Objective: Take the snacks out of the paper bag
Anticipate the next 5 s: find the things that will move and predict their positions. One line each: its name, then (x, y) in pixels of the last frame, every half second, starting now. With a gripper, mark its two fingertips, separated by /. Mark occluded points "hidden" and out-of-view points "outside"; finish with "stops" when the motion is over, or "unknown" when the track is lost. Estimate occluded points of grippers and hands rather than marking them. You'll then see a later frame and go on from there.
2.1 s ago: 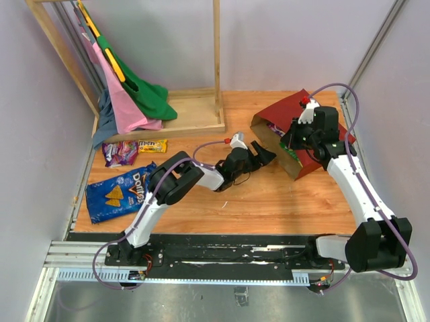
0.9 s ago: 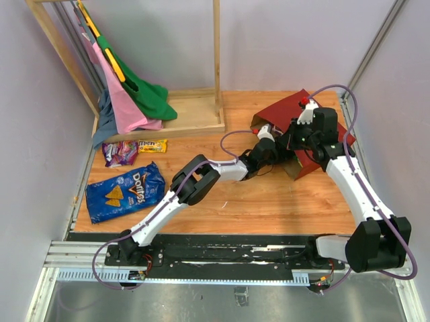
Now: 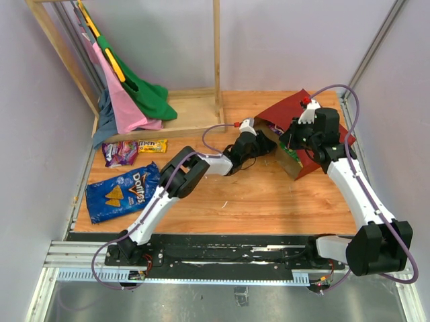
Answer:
green Fox's candy bag: (292, 148) (292, 149) (292, 150) (292, 150) (292, 150) (290, 152) (281, 157) (250, 154) (201, 153) (219, 170) (227, 180)
robot's left gripper: (270, 145)/(276, 144) (279, 146)/(287, 144) (280, 148)/(287, 146) (275, 147)/(283, 146) (281, 144)/(287, 143) (281, 148)/(281, 148) (273, 144)/(273, 144) (248, 136)/(248, 136) (200, 138)/(200, 138) (228, 176)/(228, 176) (228, 182)/(243, 188)

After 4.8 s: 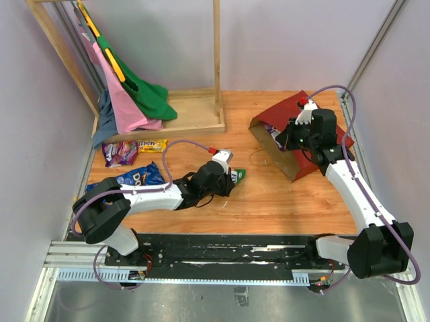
green Fox's candy bag: (227, 178) (226, 183) (224, 182) (214, 173) (200, 161) (184, 156) (172, 154) (170, 155) stops
robot's left gripper: (233, 184)/(235, 184) (233, 184)/(239, 187) (220, 181)/(220, 181) (208, 171)/(208, 171) (193, 159)/(193, 159) (175, 152)/(175, 152) (162, 150)/(162, 150) (162, 149)/(162, 149) (194, 133)/(208, 130) (192, 138)/(210, 138) (225, 152)/(243, 155)
robot's right gripper: (276, 138)/(276, 138) (276, 138)/(276, 138) (276, 138)/(276, 138) (273, 139)/(273, 139) (272, 140)/(272, 140) (271, 141)/(271, 141) (268, 142)/(268, 142) (268, 142)/(268, 142) (267, 142)/(267, 142) (271, 139)/(271, 139) (272, 139)/(272, 139)

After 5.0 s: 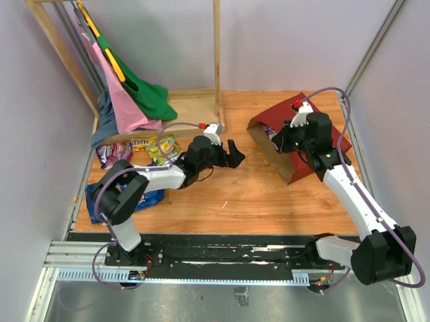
purple Fox's berries candy bag: (275, 137) (276, 137) (277, 137) (277, 137) (277, 137) (277, 137) (274, 139) (264, 141) (239, 150) (196, 160) (195, 180)
robot's left gripper: (227, 153)/(244, 156) (253, 153)/(268, 155) (265, 152)/(279, 151) (271, 153)/(283, 148) (276, 154)/(285, 146) (278, 151)/(287, 145) (274, 149)/(274, 149) (258, 145)/(258, 145) (235, 150)/(235, 150) (190, 155)/(190, 155) (207, 180)/(207, 180)
robot's right gripper: (272, 139)/(272, 139) (280, 139)/(280, 139) (283, 139)/(283, 139) (284, 139)/(284, 139) (284, 139)/(284, 139) (285, 139)/(285, 139) (285, 139)/(286, 139) (286, 140)/(286, 140) (286, 140)/(286, 140) (285, 140)/(285, 140) (282, 141)/(282, 141)

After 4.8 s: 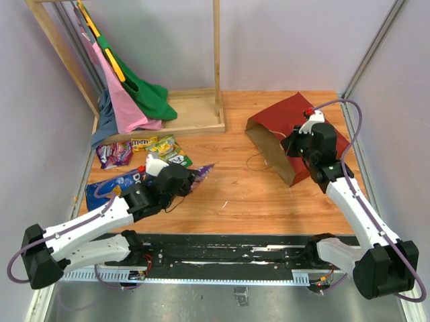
purple Fox's berries candy bag: (197, 178) (192, 183) (187, 185) (184, 188) (184, 189) (186, 186) stops
robot's left gripper: (197, 170)/(197, 170) (195, 175)/(195, 175) (174, 181)/(174, 181) (168, 174)/(181, 157) (187, 167)/(203, 163) (187, 185)/(203, 180) (182, 182)/(199, 177) (177, 178)/(195, 172) (191, 159)/(209, 156) (238, 158)/(252, 154) (268, 161)/(279, 158)

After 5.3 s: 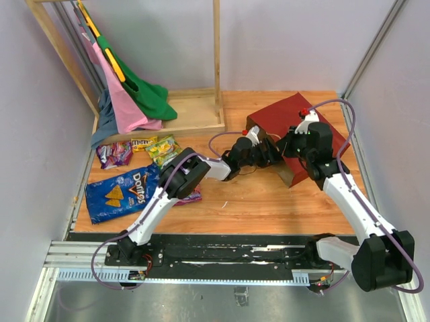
green Fox's candy bag: hidden hidden hidden hidden hidden hidden (267, 148) (223, 140) (186, 143) (186, 149) (193, 151)
robot's left gripper: (279, 161)/(287, 157) (292, 159)/(301, 153) (292, 157)/(301, 151) (302, 151)/(303, 151) (300, 144)/(300, 144) (284, 151)/(284, 151) (268, 143)/(268, 143) (227, 135)/(227, 135) (191, 146)/(191, 146) (189, 150)/(189, 150) (201, 144)/(201, 144)
robot's right gripper: (277, 142)/(277, 142) (279, 141)/(279, 141) (281, 140)/(281, 140) (285, 140)/(285, 140) (287, 139)/(287, 139) stops

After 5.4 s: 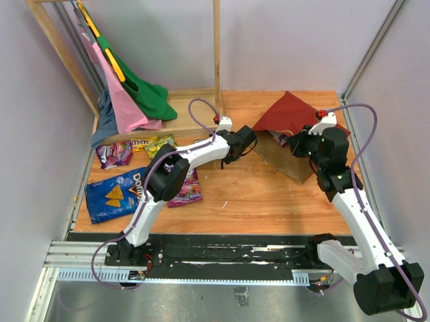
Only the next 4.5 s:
robot's left gripper: (208, 150)/(208, 150) (212, 152)/(212, 152) (210, 152)/(231, 153) (203, 138)/(207, 138) (196, 151)/(198, 151) (203, 155)/(205, 154) (206, 154)/(209, 153) (184, 147)/(189, 145) (188, 151)/(191, 149) (175, 142)/(187, 137)

